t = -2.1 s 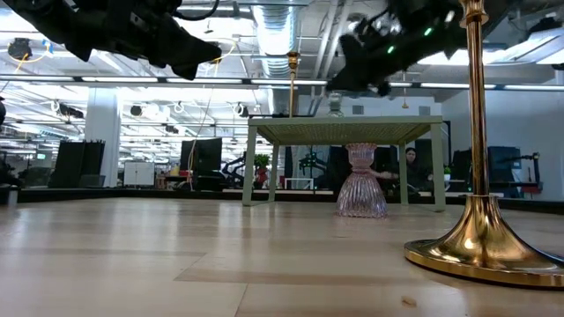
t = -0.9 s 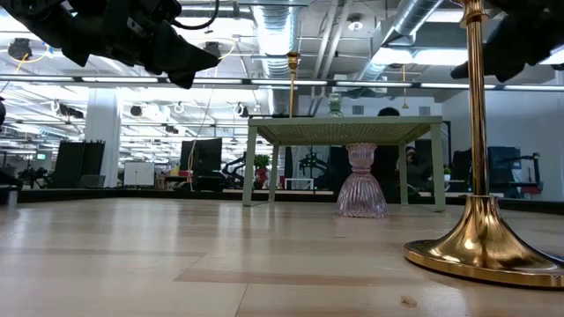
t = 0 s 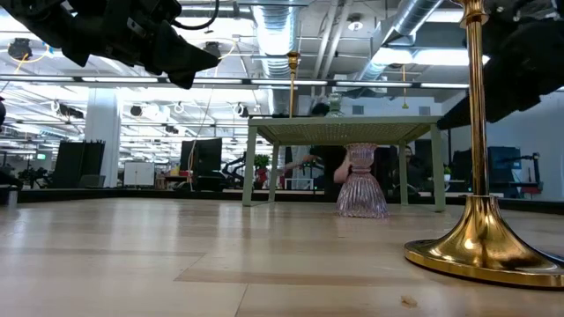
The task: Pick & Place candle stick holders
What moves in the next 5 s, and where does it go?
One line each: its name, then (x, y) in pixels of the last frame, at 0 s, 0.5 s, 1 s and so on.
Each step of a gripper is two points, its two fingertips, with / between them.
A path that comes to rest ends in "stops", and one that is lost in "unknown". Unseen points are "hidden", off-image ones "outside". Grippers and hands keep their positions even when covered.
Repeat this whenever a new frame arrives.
pink ribbed glass candle holder: (361, 180) (361, 180) (361, 180) (357, 180) (357, 180) (363, 129) (374, 67) (379, 69) (383, 87) (386, 102) (384, 104)
robot's right gripper: (437, 126)/(437, 126) (394, 157)/(394, 157) (370, 171)/(370, 173) (342, 177)/(349, 179) (340, 174)/(343, 175) (345, 122)/(347, 127) (364, 45)/(366, 53) (360, 69)/(363, 72) (366, 87)/(370, 90) (374, 100)/(378, 103) (364, 115)/(369, 117)

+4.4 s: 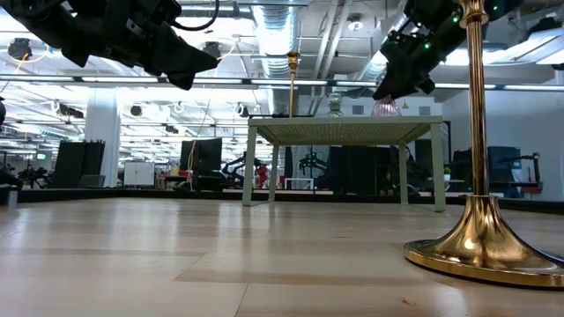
robot's right gripper: (373, 100)/(377, 102) (365, 114)/(370, 116) (366, 102)/(377, 108) (397, 61)/(403, 78) (428, 1)/(417, 29) (451, 8)/(441, 25) (444, 75)/(437, 87) (480, 69)/(480, 69) (557, 98)/(556, 98) outside outside

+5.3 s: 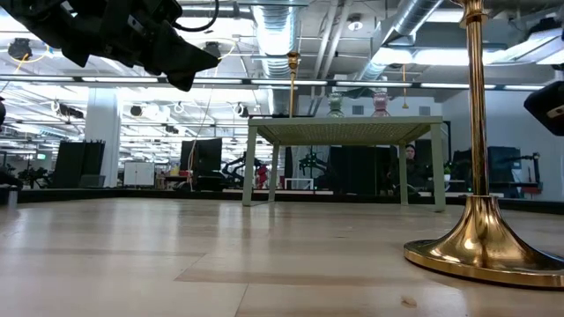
gold metal candlestick: hidden hidden hidden (562, 129) (508, 107) (393, 72) (320, 71) (294, 64) (279, 61) stops
robot's left gripper: (217, 63)/(217, 63) (217, 63)/(217, 63) (217, 63)/(217, 63) (217, 63)/(217, 63) (218, 60)/(218, 60) (244, 77)/(239, 70) (270, 56)/(262, 41) (277, 53)/(271, 41) (278, 50)/(274, 38) (298, 57)/(295, 46) (298, 45)/(296, 41)
robot's right gripper: outside outside outside outside (490, 116)/(489, 116) (378, 95)/(378, 95) (304, 93)/(304, 93) (276, 75)/(276, 75) (266, 73)/(266, 73) (269, 79)/(269, 79) (269, 78)/(269, 78)

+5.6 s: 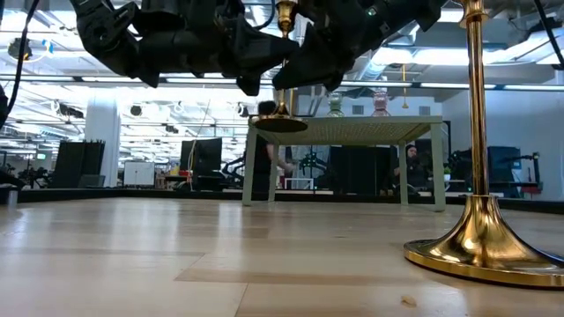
gold metal candlestick: (284, 66) (281, 65) (269, 59) (277, 80) (281, 89) stops
robot's left gripper: (297, 48)/(297, 47) (295, 50)/(295, 49) (280, 48)/(280, 47) (284, 73)/(284, 72) (292, 82)/(292, 81) (290, 84)/(293, 81) (286, 93)/(292, 87) (259, 94)/(261, 88) (218, 75)/(218, 75) (212, 38)/(212, 38) (213, 29)/(213, 28)
robot's right gripper: (275, 82)/(275, 84) (318, 55)/(317, 59) (357, 58)/(357, 58) (385, 103)/(385, 103) (413, 103)/(413, 103) (429, 94)/(429, 94) (429, 95)/(429, 95) (433, 98)/(433, 98) (489, 104)/(489, 104) outside outside

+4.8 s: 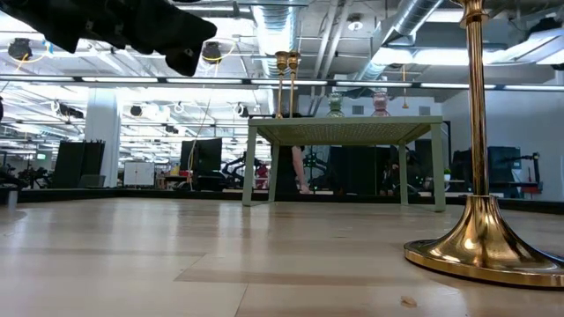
robot's left gripper: (213, 29)/(213, 28) (214, 29)/(213, 28) (213, 27)/(213, 27) (213, 28)/(213, 27) (190, 10)/(190, 10) (195, 8)/(195, 8) (197, 2)/(197, 2) (204, 7)/(204, 7) (211, 11)/(210, 10) stops

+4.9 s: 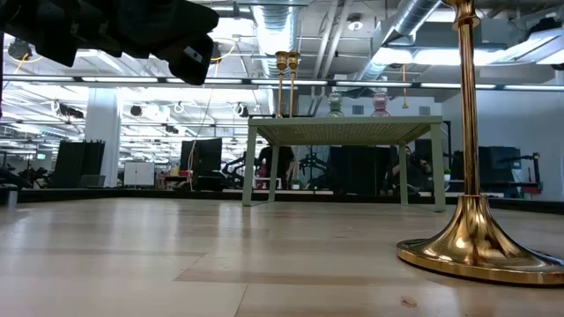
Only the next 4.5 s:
pink ribbed glass candle holder: hidden hidden hidden hidden (561, 176) (495, 178) (442, 179) stops
robot's right gripper: outside outside outside outside outside (514, 143)/(510, 143) (440, 151)/(439, 151) (451, 115)/(449, 115) (445, 113)/(438, 113) (515, 70)/(515, 70)

